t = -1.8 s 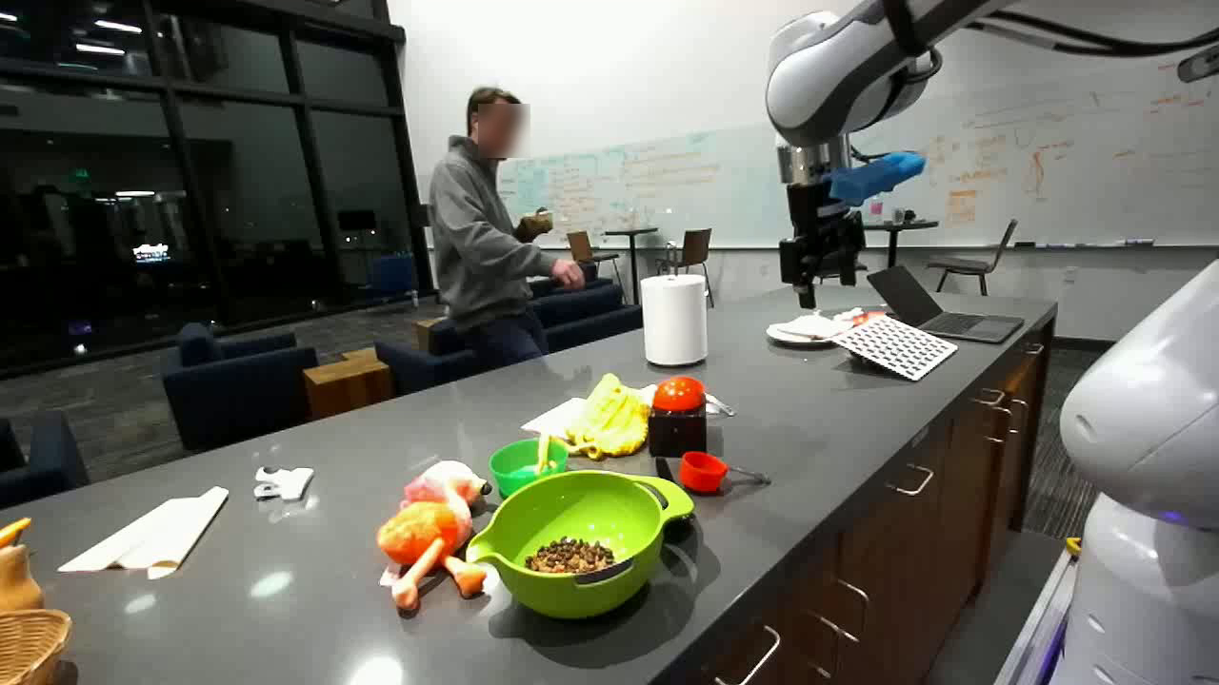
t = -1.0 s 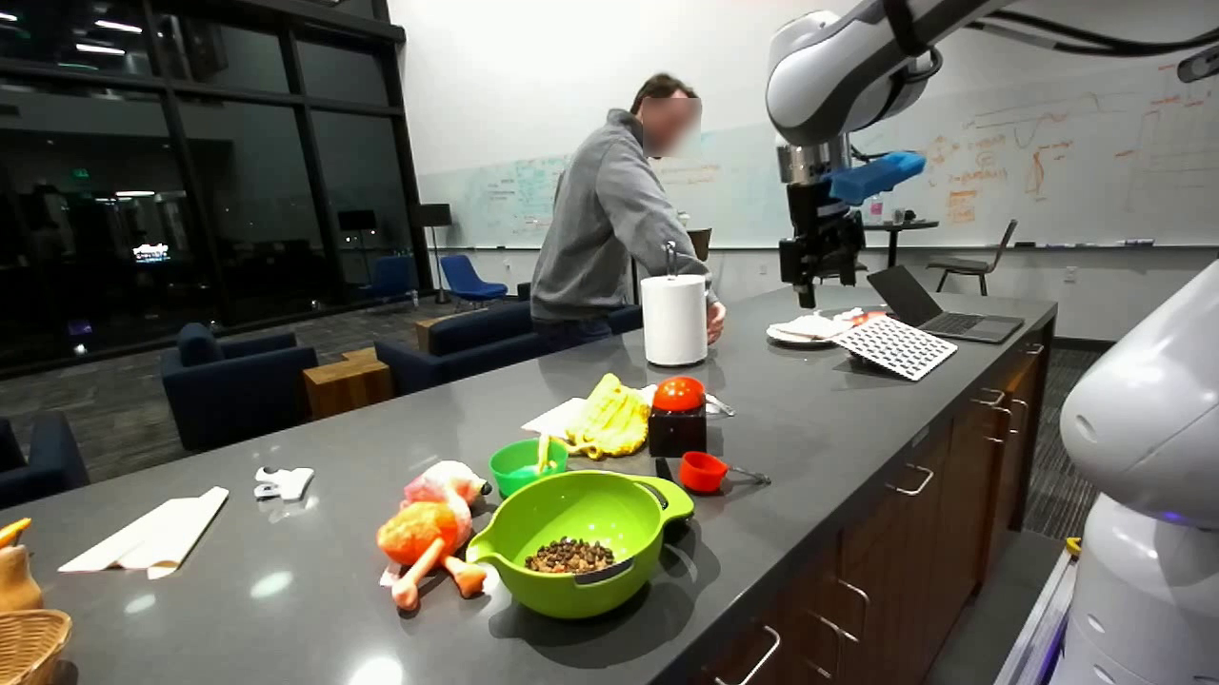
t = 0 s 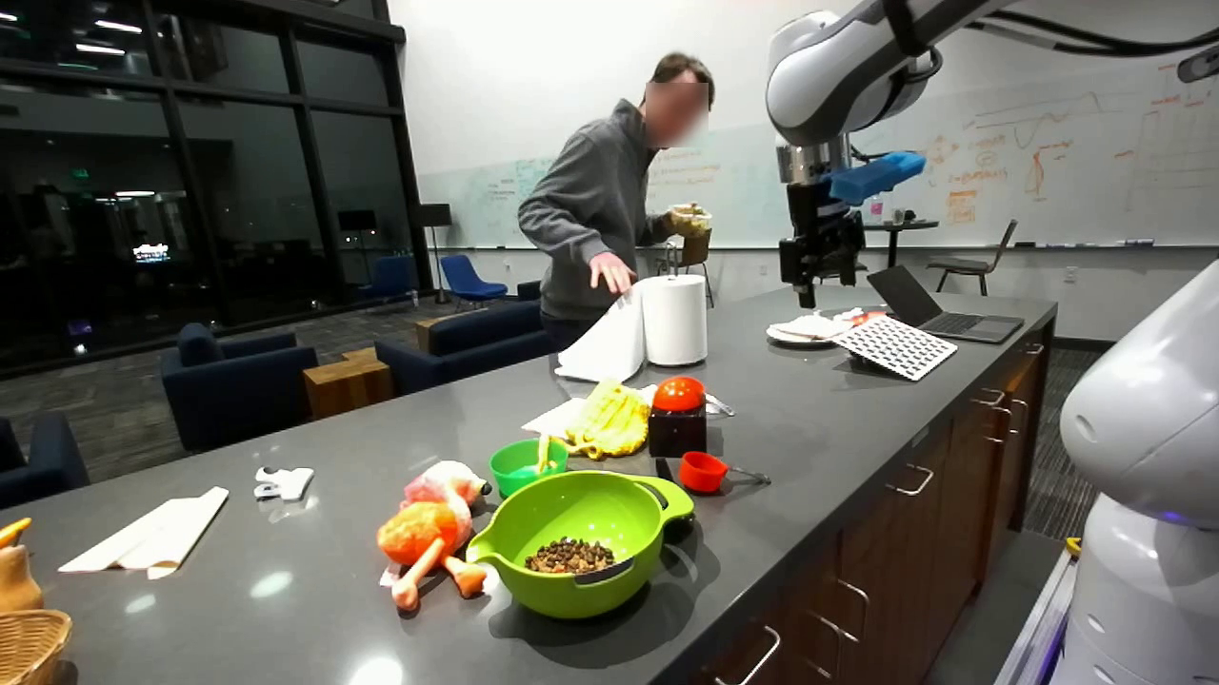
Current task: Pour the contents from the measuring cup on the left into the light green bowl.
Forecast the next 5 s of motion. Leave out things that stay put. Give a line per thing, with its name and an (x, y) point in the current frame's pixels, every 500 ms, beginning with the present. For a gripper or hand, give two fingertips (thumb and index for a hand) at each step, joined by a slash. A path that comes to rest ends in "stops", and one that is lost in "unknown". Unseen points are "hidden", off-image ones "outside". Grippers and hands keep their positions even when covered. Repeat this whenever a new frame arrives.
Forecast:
white paper towel sheet: (608, 342) (599, 334) (608, 337) (586, 333) (468, 290) (343, 243) (251, 209) hidden hidden hidden hidden
human hand on the left: (634, 276)/(627, 293) (615, 317)/(607, 327) (638, 310)/(632, 322) (595, 319)/(590, 332) outside outside outside outside outside outside outside
human hand on the right: (689, 209)/(710, 221) (663, 211)/(682, 223) (625, 213)/(644, 225) (582, 215)/(599, 223) (462, 211)/(470, 215) (337, 207)/(335, 207) (246, 204)/(236, 202) outside outside outside outside
gripper: (846, 286)/(809, 308) (846, 286)/(809, 308) (842, 291)/(809, 313) (824, 312)/(812, 327) (823, 320)/(819, 333) (808, 341)/(814, 352) (788, 388)/(810, 394) (764, 420)/(789, 424) (741, 442)/(759, 452) (737, 436)/(746, 464) (741, 436)/(748, 465)

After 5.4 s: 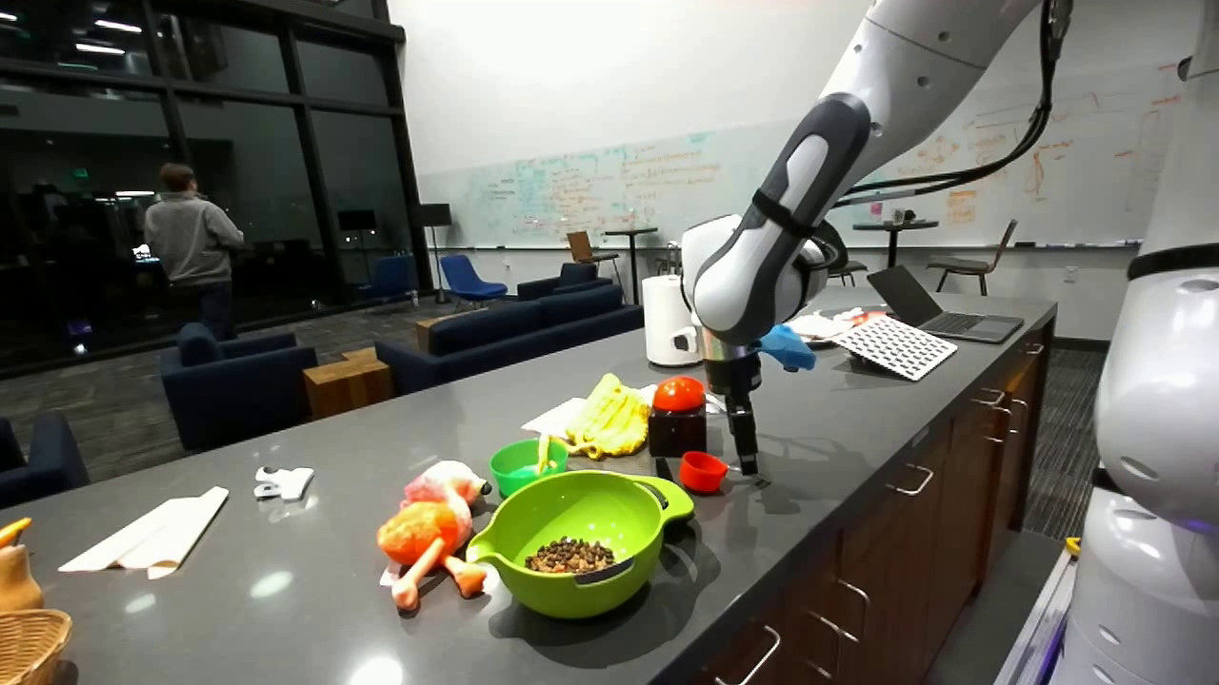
red measuring cup: (709, 472) (709, 472) (709, 472) (708, 471) (706, 471) (702, 462) (697, 441) (692, 422) (675, 422) (659, 422) (649, 428)
gripper: (742, 443)/(750, 473) (743, 463)/(752, 493) (742, 473)/(748, 491) (740, 478)/(742, 485) (739, 479)/(742, 484) (737, 465)/(740, 471) (731, 432)/(735, 438) (728, 403)/(734, 410) (713, 383)/(720, 389) (687, 379)/(695, 384) (653, 402)/(660, 407)

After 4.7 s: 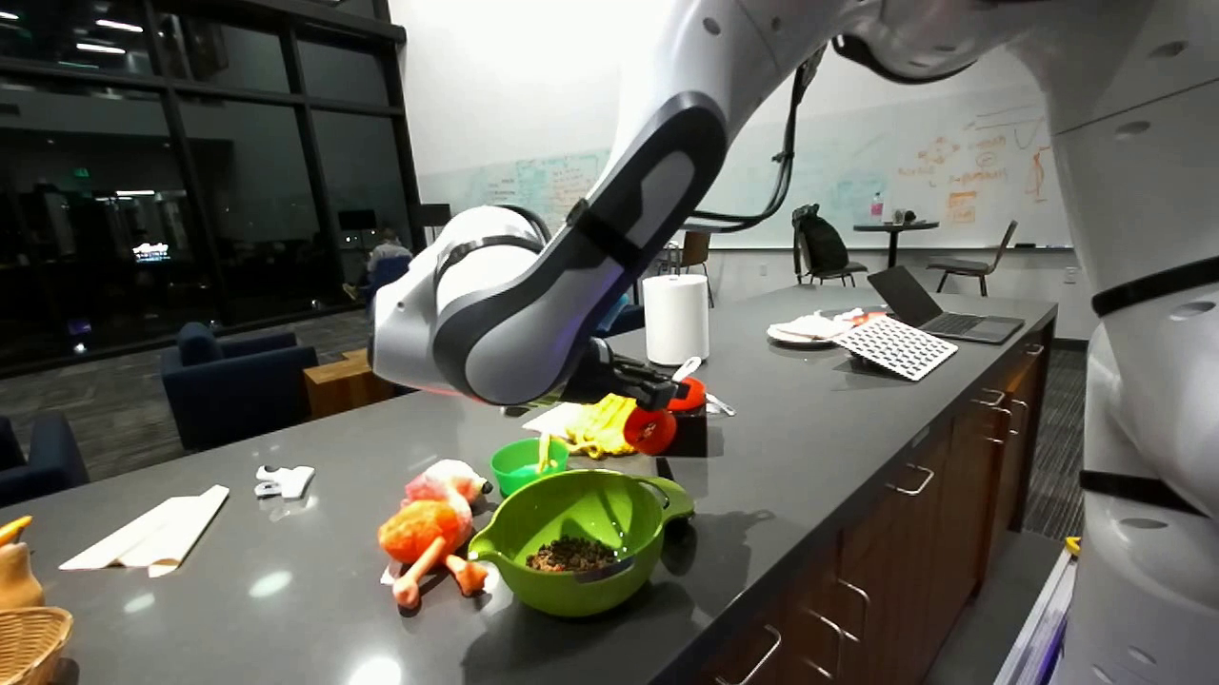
red measuring cup: (653, 422) (646, 431) (640, 440) (634, 448) (631, 454) (627, 457) (615, 457) stops
gripper: (678, 387)/(685, 392) (639, 401)/(646, 406) (636, 382)/(642, 386) (652, 404)/(658, 409) (645, 406)/(650, 411) (635, 406)/(638, 411) (624, 405)/(627, 411) (623, 404)/(625, 410) (625, 397)/(626, 403) (617, 399)/(618, 404) (607, 398)/(608, 403)

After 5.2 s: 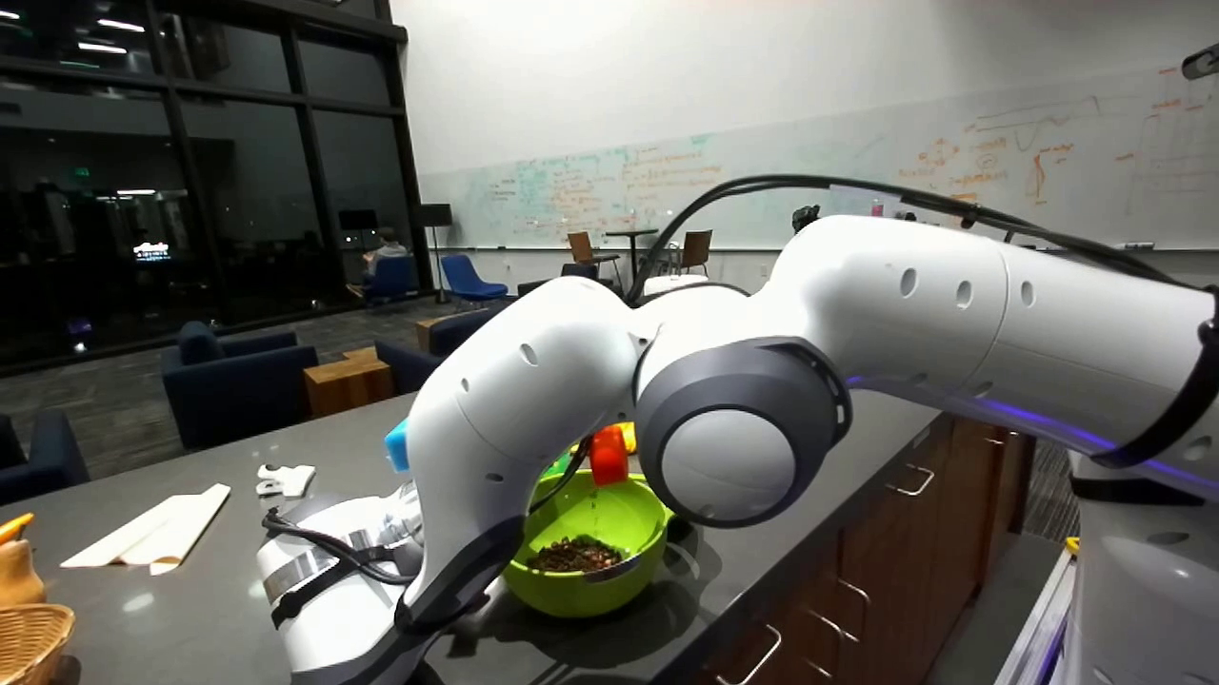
red measuring cup: (608, 453) (604, 451) (602, 450) (597, 443) (586, 426) (576, 408) (556, 388) (530, 386) (530, 406) (531, 425) (531, 434)
gripper: (604, 395)/(604, 400) (599, 392)/(599, 396) (598, 392)/(598, 396) (597, 385)/(597, 388) (606, 378)/(604, 378) (615, 369)/(613, 368) (597, 370)/(595, 370) (567, 373)/(566, 376) (555, 379)/(554, 383) (564, 415)/(563, 420) (569, 439)/(567, 444)

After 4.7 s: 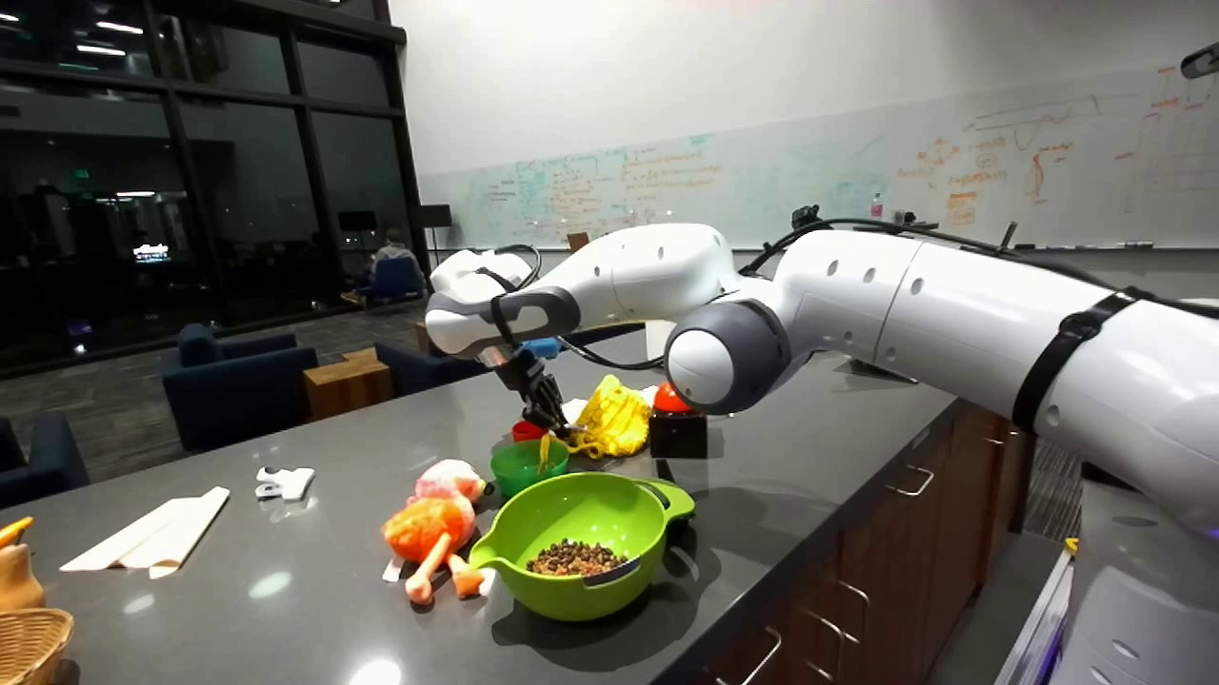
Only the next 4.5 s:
gripper: (567, 428)/(565, 433) (569, 438)/(567, 445) (572, 427)/(565, 447) (566, 421)/(557, 448) (564, 416)/(555, 443) (560, 399)/(548, 426) (551, 382)/(524, 404) (560, 357)/(529, 376) (574, 339)/(541, 357) (564, 320)/(521, 333)

